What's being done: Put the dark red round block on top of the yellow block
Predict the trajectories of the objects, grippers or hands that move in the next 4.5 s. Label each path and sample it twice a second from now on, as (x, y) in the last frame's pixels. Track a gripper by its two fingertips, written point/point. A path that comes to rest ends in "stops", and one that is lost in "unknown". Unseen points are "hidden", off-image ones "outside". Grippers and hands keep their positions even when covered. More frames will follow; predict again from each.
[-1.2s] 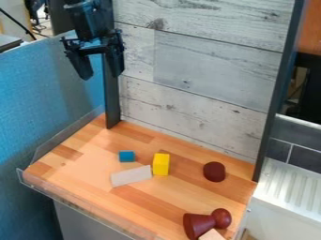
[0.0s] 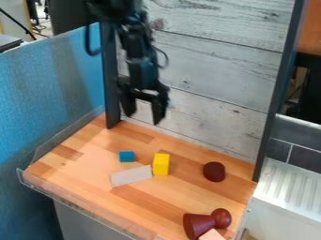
dark red round block: (214, 171) (214, 171) (214, 171) (214, 171) (213, 170) (193, 159) (179, 154) (169, 152) (162, 152) (161, 157)
black robot gripper: (129, 116)/(156, 124) (172, 147)/(196, 158) (194, 160)/(218, 171) (200, 164)/(224, 175) (201, 167)/(223, 178) (181, 161)/(202, 168) (167, 156)/(187, 163) (157, 153)/(178, 161) (150, 152)/(172, 161) (148, 154)/(172, 164)

